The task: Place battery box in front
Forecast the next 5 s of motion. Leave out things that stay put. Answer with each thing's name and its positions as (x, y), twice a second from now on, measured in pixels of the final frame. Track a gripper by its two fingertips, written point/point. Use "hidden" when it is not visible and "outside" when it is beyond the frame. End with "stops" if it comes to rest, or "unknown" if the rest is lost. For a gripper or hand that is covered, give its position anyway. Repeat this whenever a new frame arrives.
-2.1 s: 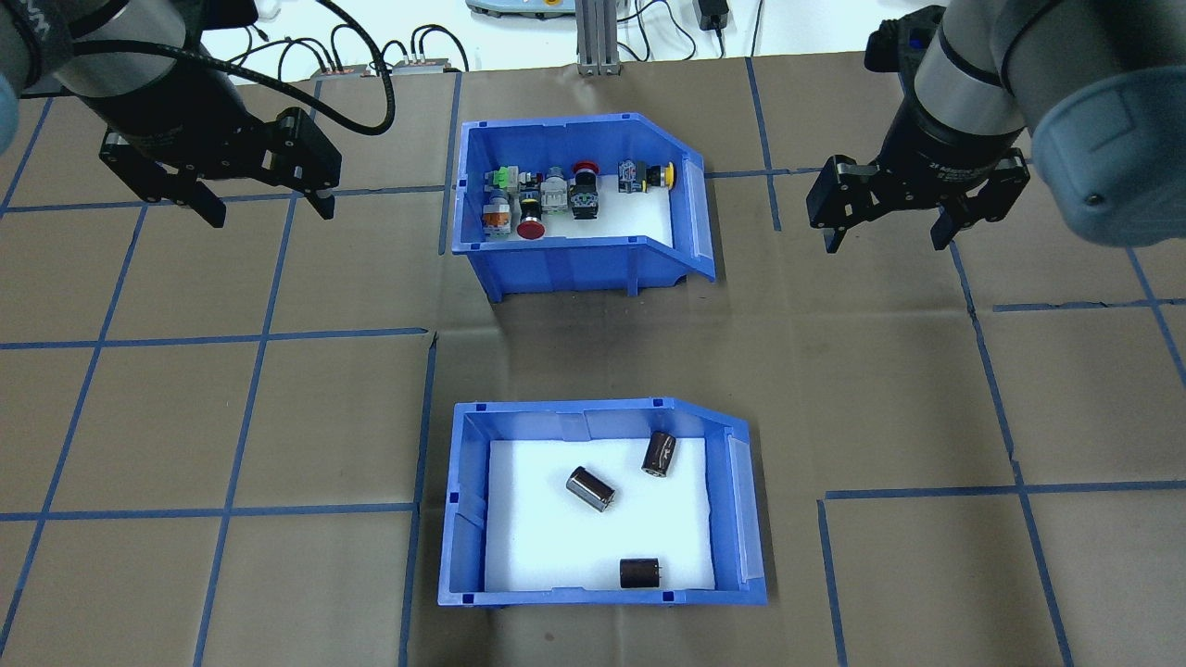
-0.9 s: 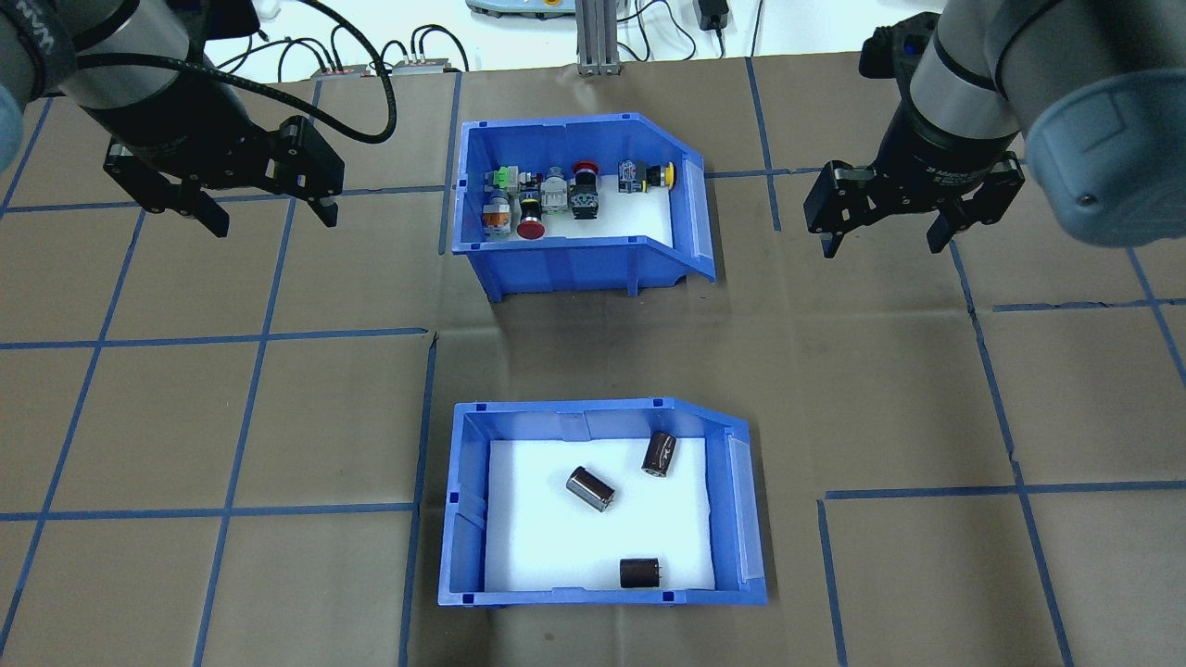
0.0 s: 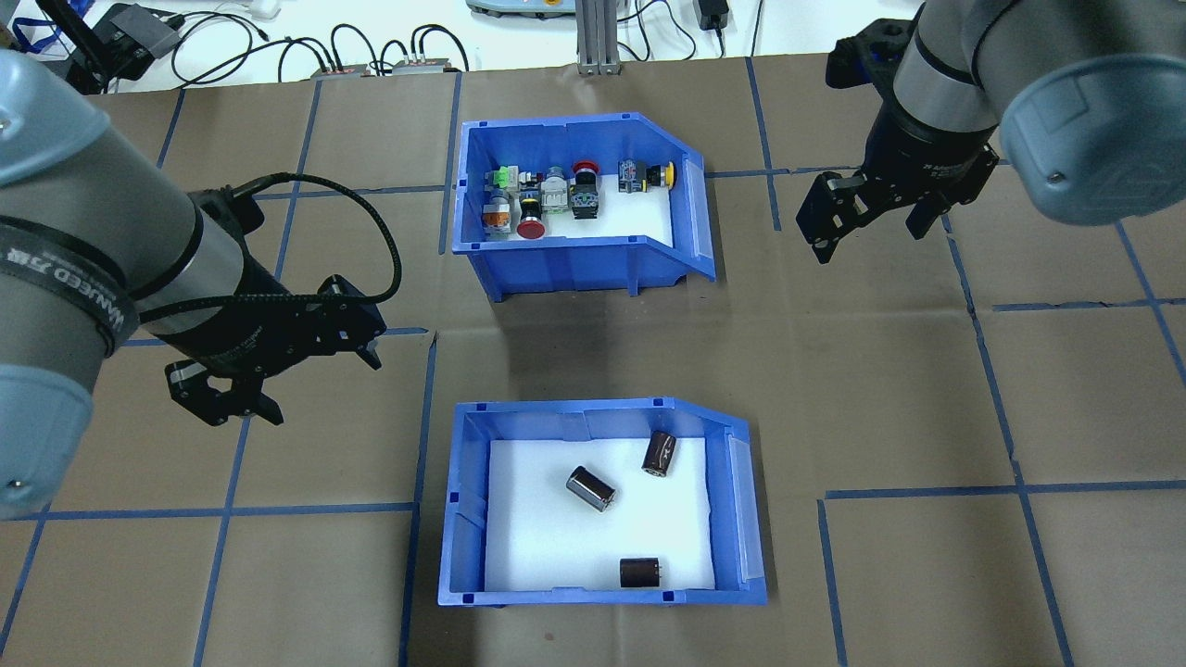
blue bin with black batteries: (600, 502) (600, 502) (600, 502) (600, 502) (600, 502) (600, 502) (600, 502) (599, 500) (586, 476) (550, 421) (507, 359)
blue bin with colored push buttons: (582, 206) (582, 206) (582, 206) (582, 206) (582, 206) (582, 206) (582, 206) (582, 206) (597, 193) (667, 154) (770, 126)
left gripper: (276, 421)/(376, 365) (328, 482)/(405, 401) (450, 571)/(492, 468) (509, 623)/(526, 516) (541, 648)/(544, 541) (551, 644)/(553, 542) (563, 635)/(564, 546) (565, 619)/(565, 557) (545, 593)/(547, 561) (508, 537)/(510, 508) (461, 468)/(463, 441)
right gripper: (823, 261)/(915, 235) (802, 229)/(877, 183) (641, 177)/(675, 122) (562, 199)/(575, 136) (538, 241)/(538, 167) (545, 279)/(542, 202) (542, 301)/(541, 227) (548, 284)/(546, 233) (568, 256)/(566, 227) (646, 214)/(645, 185) (759, 182)/(757, 152)

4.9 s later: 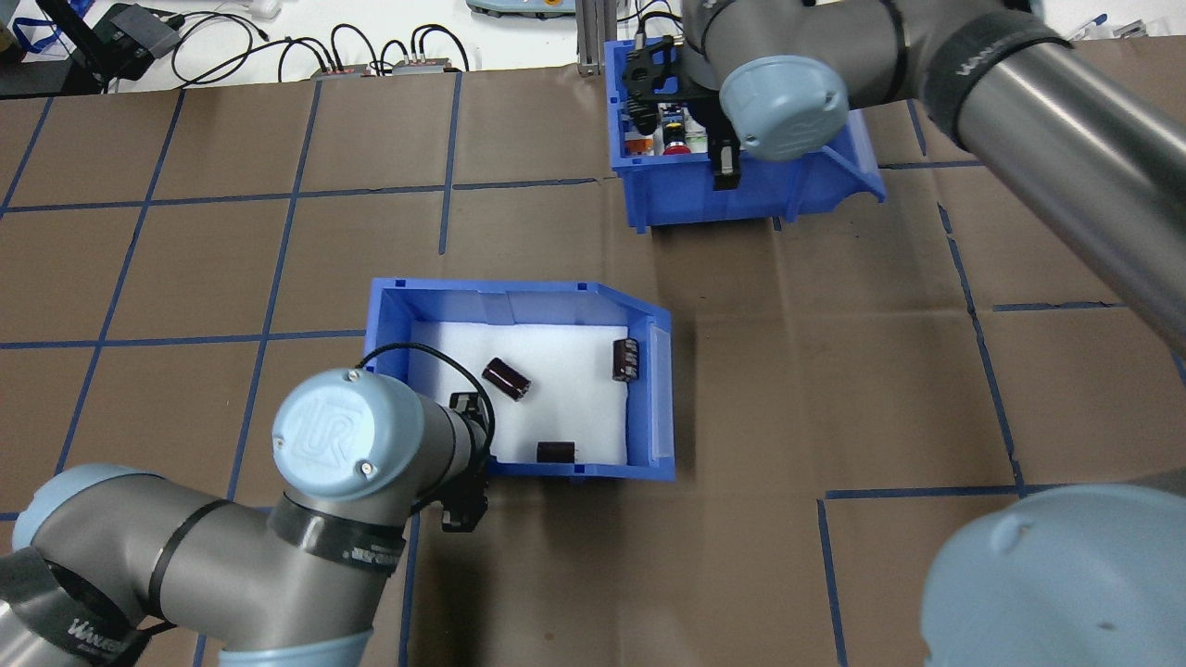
blue bin with black batteries: (519, 380) (477, 307) (484, 226) (570, 190) (625, 174) (629, 195) (623, 196) stops
blue bin with colored push buttons: (741, 130) (842, 118) (938, 145) (952, 221) (949, 296) (940, 355) (914, 374) (867, 388) (823, 407) (777, 423) (709, 427)
left gripper: (474, 493)/(476, 465) (429, 407)/(431, 381) (432, 313)/(434, 289) (518, 264)/(518, 240) (576, 245)/(576, 221) (586, 248)/(585, 224) (586, 248)/(584, 224) (583, 253)/(580, 220) (541, 249)/(557, 196) (462, 228)/(516, 164) (352, 189)/(442, 157)
right gripper: (726, 185)/(725, 156) (842, 174)/(840, 144) (956, 200)/(952, 170) (985, 286)/(982, 256) (988, 376)/(984, 346) (986, 443)/(982, 413) (949, 467)/(945, 437) (886, 485)/(884, 456) (833, 511)/(831, 481) (779, 534)/(778, 504) (698, 546)/(698, 516)

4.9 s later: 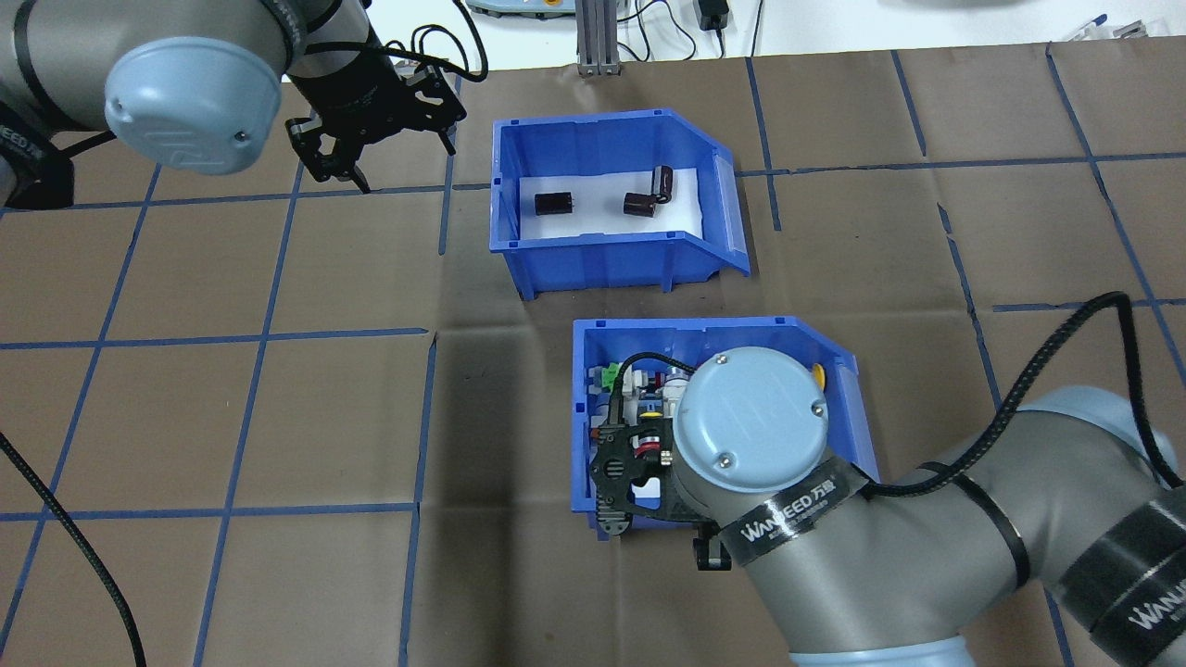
blue bin with colored push buttons: (721, 424) (680, 432) stops
left gripper: (365, 191)/(452, 152) (320, 184)/(417, 171) (305, 182)/(404, 176) (296, 178)/(396, 174) (280, 188)/(384, 185) (259, 240)/(368, 236) (249, 290)/(361, 288) (254, 297)/(366, 294) stops
right gripper: (710, 543)/(710, 513) (668, 553)/(668, 523) (663, 561)/(663, 528) (697, 557)/(703, 500) (759, 497)/(796, 422) (796, 402)/(861, 328) (793, 312)/(875, 263) (789, 247)/(884, 232) (815, 212)/(919, 219) (834, 212)/(943, 226) (843, 221)/(953, 231)

